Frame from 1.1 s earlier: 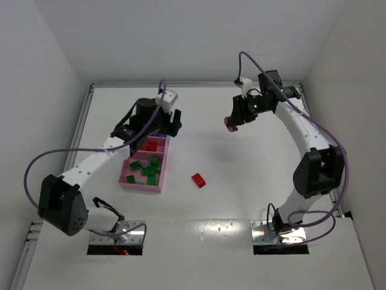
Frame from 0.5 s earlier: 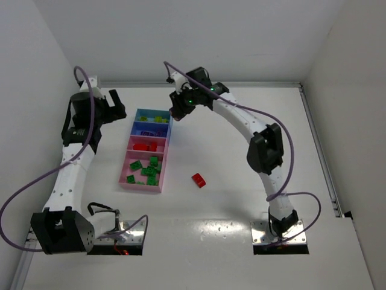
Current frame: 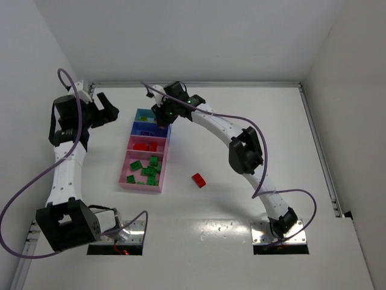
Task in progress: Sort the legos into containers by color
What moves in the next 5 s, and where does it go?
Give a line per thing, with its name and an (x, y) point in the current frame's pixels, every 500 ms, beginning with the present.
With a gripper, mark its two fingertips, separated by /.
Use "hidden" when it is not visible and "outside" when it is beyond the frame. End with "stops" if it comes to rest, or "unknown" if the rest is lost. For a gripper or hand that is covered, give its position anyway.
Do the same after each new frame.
purple lego brick: (161, 125) hidden (160, 134) (160, 134) (160, 134) (160, 134) (160, 134) (160, 134) (160, 134) hidden hidden
red lego brick: (198, 180) (198, 180) (198, 180) (198, 180) (198, 180) (198, 180) (198, 180) (198, 180) hidden (158, 141) hidden
robot's left gripper: (98, 115)/(117, 110) (102, 117)/(120, 112) (104, 121)/(122, 116) (105, 121)/(123, 117) (101, 120)/(120, 116) (99, 121)/(119, 116) (100, 123)/(119, 117) (99, 123)/(118, 117) (103, 123)/(121, 118) (102, 120)/(119, 116) (104, 124)/(118, 118)
robot's right gripper: (159, 124)/(163, 119) (152, 133)/(158, 124) (170, 134)/(179, 123) (213, 180)/(223, 168) (203, 178)/(217, 167) (196, 181)/(208, 170) (197, 188)/(207, 178) (198, 184)/(203, 179) (185, 152)/(189, 147) (162, 144)/(165, 138) (156, 149)/(158, 143)

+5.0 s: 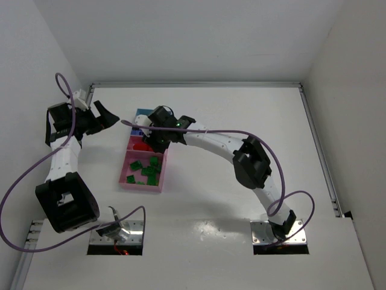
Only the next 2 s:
robot's left gripper: (103, 124)/(118, 118) (103, 123)/(118, 117) (103, 123)/(118, 117) (103, 122)/(119, 118) (109, 133)/(125, 131)
robot's right gripper: (155, 149)/(158, 143) (153, 148)/(156, 142) (154, 150)/(159, 137) (164, 142)/(173, 126) (236, 138)/(251, 128)

